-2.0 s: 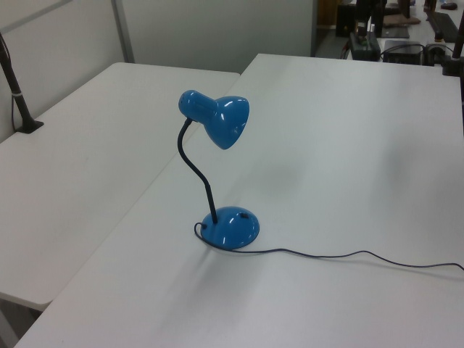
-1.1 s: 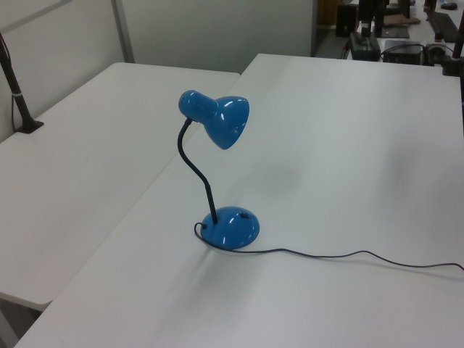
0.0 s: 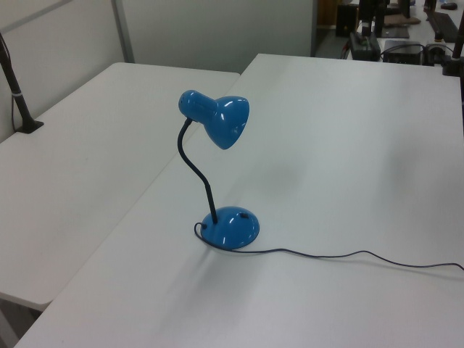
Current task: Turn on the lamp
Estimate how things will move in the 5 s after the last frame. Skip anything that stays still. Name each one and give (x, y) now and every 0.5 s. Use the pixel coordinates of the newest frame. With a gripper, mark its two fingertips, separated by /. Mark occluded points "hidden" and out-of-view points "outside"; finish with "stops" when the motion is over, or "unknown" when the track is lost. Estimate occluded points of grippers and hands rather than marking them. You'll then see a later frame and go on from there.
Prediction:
gripper: (380, 25)/(367, 36) (374, 34)/(370, 38) (361, 43)/(360, 44) (337, 69)/(337, 69) (301, 114)/(301, 114) (272, 152)/(272, 153) (255, 184)/(255, 184) (248, 204)/(249, 204) (240, 208)/(240, 208) (237, 211)/(237, 211) (236, 217)/(236, 217)

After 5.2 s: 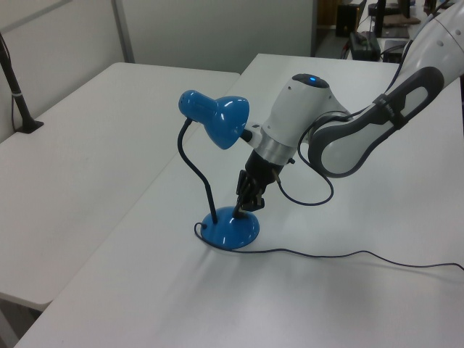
blue desk lamp: (219, 170) (219, 170) (219, 170) (219, 170) (219, 170) (219, 170) (217, 170) (214, 170) (210, 171) (207, 171) (205, 171)

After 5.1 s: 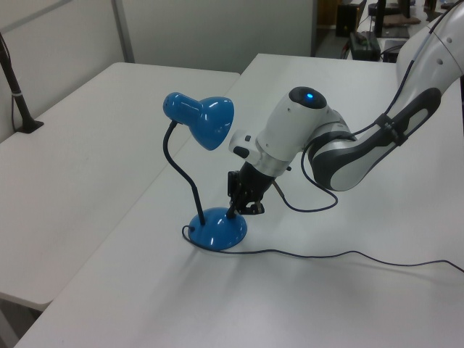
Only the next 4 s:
gripper: (230, 216)/(230, 216) (226, 216)/(226, 217) (228, 221)/(228, 221) (230, 214)/(230, 214) (227, 213)/(227, 213) (222, 216)/(222, 217) (215, 209)/(215, 209) (262, 166)/(261, 170) (335, 109)/(330, 125)

